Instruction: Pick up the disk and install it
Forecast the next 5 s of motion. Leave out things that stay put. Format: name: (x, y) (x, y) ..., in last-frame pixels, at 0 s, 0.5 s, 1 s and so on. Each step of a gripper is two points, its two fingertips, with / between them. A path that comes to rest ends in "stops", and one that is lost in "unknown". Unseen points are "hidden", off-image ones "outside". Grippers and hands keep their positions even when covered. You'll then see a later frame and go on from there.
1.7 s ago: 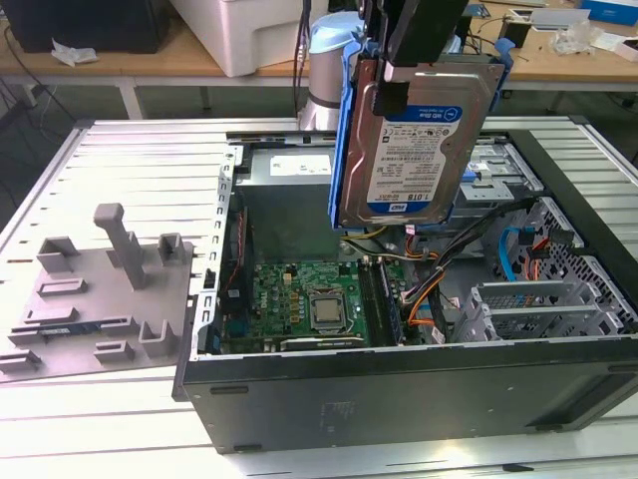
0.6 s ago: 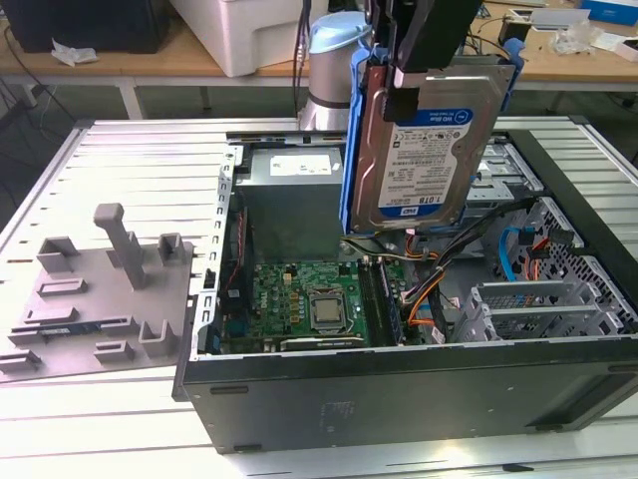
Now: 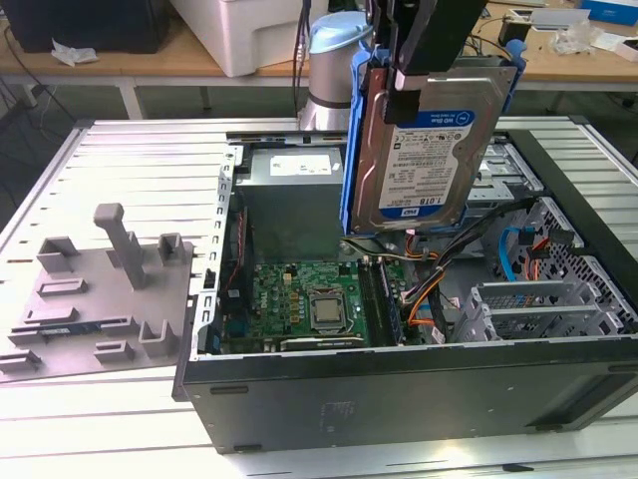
hard disk in blue caddy: (426, 145) (426, 145) (428, 149) (431, 155) (435, 161) (441, 166) (468, 167) (493, 168) (518, 169) (544, 170) (565, 176)
gripper: (388, 105)/(399, 124) (389, 105)/(399, 124) (389, 108)/(400, 127) (392, 115)/(404, 135) (397, 122)/(408, 143) (401, 125)/(411, 146) (422, 125)/(433, 146) (456, 126)/(469, 147) (482, 127)/(497, 148) (503, 128)/(519, 149) (529, 132)/(547, 153)

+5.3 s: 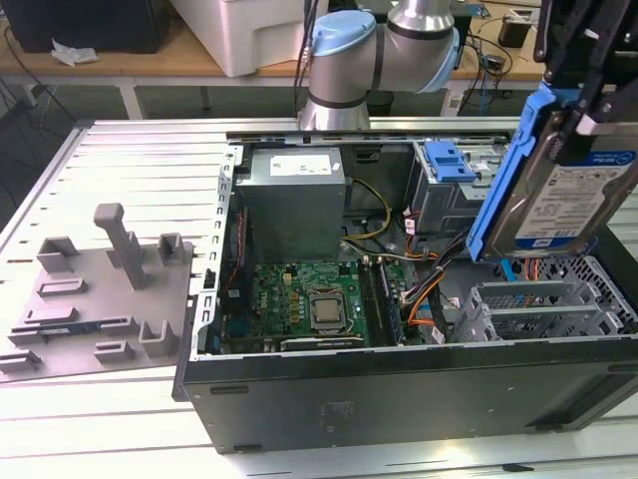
hard disk in blue caddy: (576, 181) (592, 192) (602, 202) (600, 207) (600, 209) (599, 211) stops
gripper: (541, 137)/(559, 158) (560, 150)/(580, 172) (570, 158)/(590, 181) (568, 163)/(588, 186) (567, 167)/(587, 190) (567, 169)/(586, 192) stops

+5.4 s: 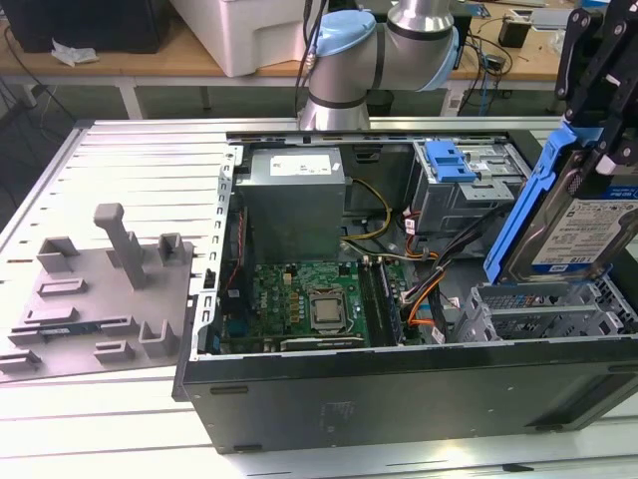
hard disk in blue caddy: (595, 212) (595, 213) (595, 215) (595, 217) (595, 218) (594, 220) (593, 222) (593, 223) stops
gripper: (562, 170)/(580, 193) (562, 171)/(580, 194) (562, 174)/(580, 197) (562, 176)/(580, 198) (561, 177)/(579, 200) (560, 178)/(579, 201) (560, 181)/(579, 204) (559, 183)/(578, 206) stops

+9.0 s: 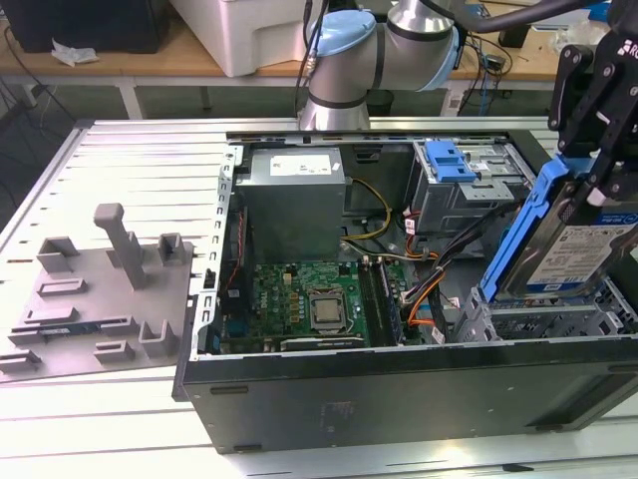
gripper: (556, 196)/(573, 219) (555, 197)/(573, 220) (555, 198)/(572, 221) (554, 199)/(571, 222) (553, 201)/(570, 224) (554, 201)/(571, 224) (556, 197)/(573, 221) (560, 193)/(577, 216) (561, 192)/(579, 216) (562, 191)/(579, 215) (563, 186)/(581, 209)

